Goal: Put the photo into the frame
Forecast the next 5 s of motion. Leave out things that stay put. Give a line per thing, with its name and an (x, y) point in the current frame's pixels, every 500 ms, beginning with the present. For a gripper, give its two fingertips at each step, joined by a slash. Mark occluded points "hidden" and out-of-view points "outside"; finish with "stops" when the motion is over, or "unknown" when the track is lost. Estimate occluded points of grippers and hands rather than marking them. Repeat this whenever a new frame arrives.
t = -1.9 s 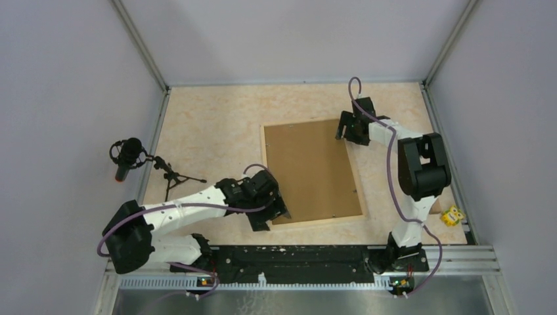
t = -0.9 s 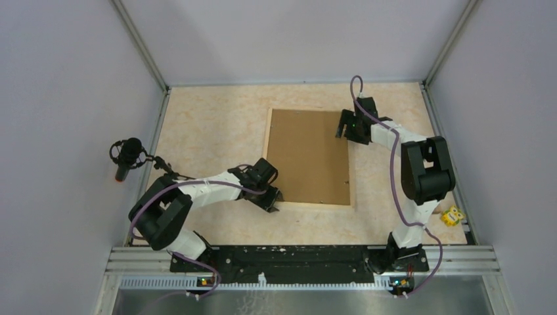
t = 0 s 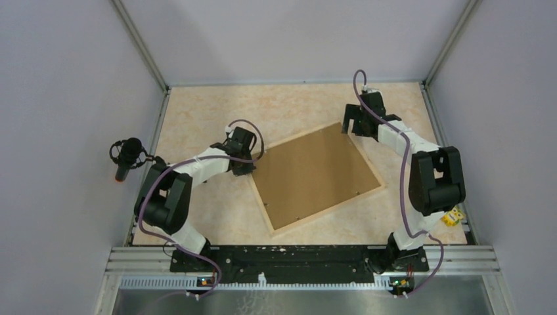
robot's left gripper: (248, 172)/(248, 172) (240, 162)/(240, 162) (241, 162)/(241, 162) (241, 162)/(241, 162) (241, 162)/(241, 162) (234, 160)/(243, 159) (241, 153)/(260, 151) (275, 166)/(294, 180) (310, 188)/(320, 207) (313, 209)/(318, 221) (315, 209)/(318, 216)
robot's right gripper: (346, 130)/(368, 132) (345, 145)/(364, 146) (347, 152)/(362, 152) (348, 151)/(356, 151) (351, 150)/(355, 150) (343, 148)/(358, 148) (344, 149)/(363, 150) (352, 140)/(372, 144) (358, 139)/(377, 145) stops

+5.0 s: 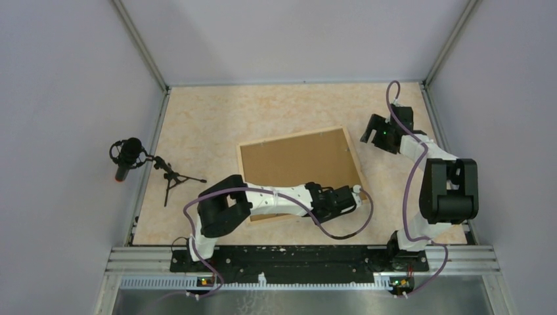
wooden picture frame with photo: (300, 174) (300, 174) (284, 159) (282, 153) (278, 152) (277, 151) (279, 148) (291, 147) (311, 146) (311, 141) (286, 136)
robot's left gripper: (315, 209)/(318, 216) (316, 212)/(316, 212) (314, 183)/(314, 183) (314, 172)/(314, 172) (306, 162)/(313, 174) (287, 171)/(294, 186) (282, 171)/(284, 175) (287, 156)/(289, 160) (311, 141)/(315, 146) (318, 129)/(323, 134) (277, 118)/(283, 119)
robot's right gripper: (362, 139)/(381, 147) (364, 142)/(382, 150) (355, 140)/(370, 149) (341, 140)/(349, 149) (337, 144)/(338, 148) (336, 143)/(338, 147) (338, 138)/(339, 141) (345, 121)/(358, 132) (380, 116)/(400, 128) (393, 119)/(416, 133) (390, 120)/(413, 133)

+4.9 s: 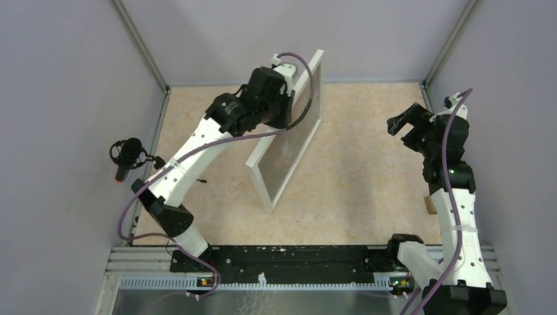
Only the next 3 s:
wooden picture frame with photo: (288, 135) (273, 140) (267, 134) (265, 133) (266, 141) stops
robot's left gripper: (285, 117)/(291, 119) (249, 125)/(252, 123) (234, 124)/(237, 122) (230, 129)/(234, 127) (222, 140)/(233, 135) (219, 146)/(233, 140) (240, 113)/(258, 117)
robot's right gripper: (391, 120)/(413, 133) (388, 120)/(410, 133) (386, 121)/(408, 133) (384, 120)/(406, 133) (384, 120)/(406, 132) (382, 122)/(403, 134) (365, 122)/(389, 129)

